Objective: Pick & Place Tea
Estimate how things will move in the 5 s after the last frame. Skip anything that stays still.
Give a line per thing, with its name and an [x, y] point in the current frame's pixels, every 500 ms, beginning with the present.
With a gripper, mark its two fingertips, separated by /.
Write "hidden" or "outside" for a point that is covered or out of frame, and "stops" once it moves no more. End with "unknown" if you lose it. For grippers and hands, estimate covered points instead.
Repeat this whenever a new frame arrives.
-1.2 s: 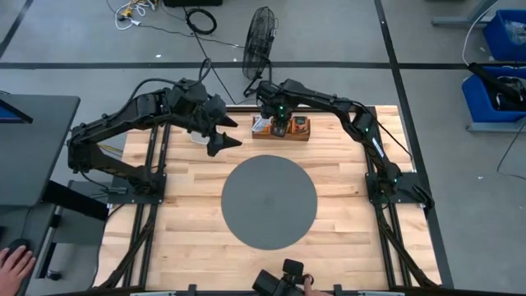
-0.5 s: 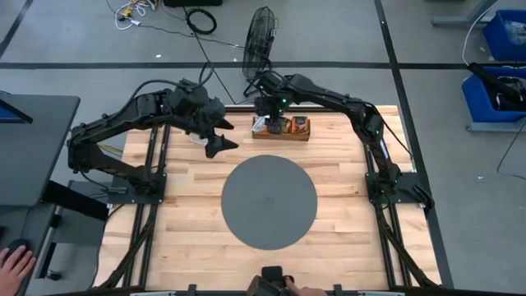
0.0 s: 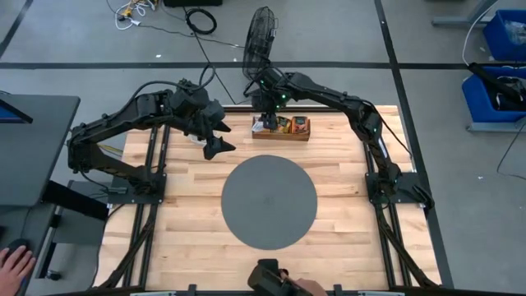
robot's left gripper: [231, 131]/[235, 149] [223, 123]/[229, 140] [241, 140]/[243, 149] [209, 141]/[208, 146] [169, 143]/[167, 149] [189, 155]/[187, 160] [196, 159]/[194, 164] [204, 166]/[203, 170] stops
robot's right gripper: [259, 121]/[259, 112] [275, 120]/[275, 119] [299, 135]/[299, 135] [299, 146]/[299, 146] [299, 146]/[299, 145] [299, 150]/[299, 150] [297, 152]/[297, 152] [297, 149]/[297, 149] [300, 158]/[300, 158] [315, 151]/[315, 151] [347, 148]/[347, 148]

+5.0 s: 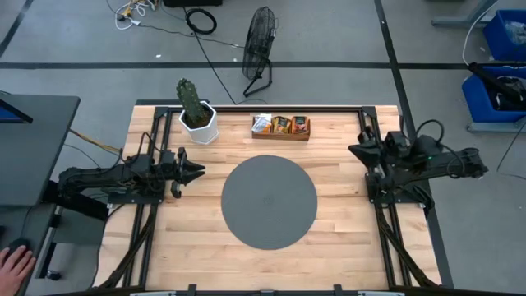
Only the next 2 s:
robot's right gripper: [347, 148]/[347, 148] [359, 147]/[359, 147] [351, 152]/[351, 152] [341, 157]/[341, 157] [329, 166]/[329, 166]

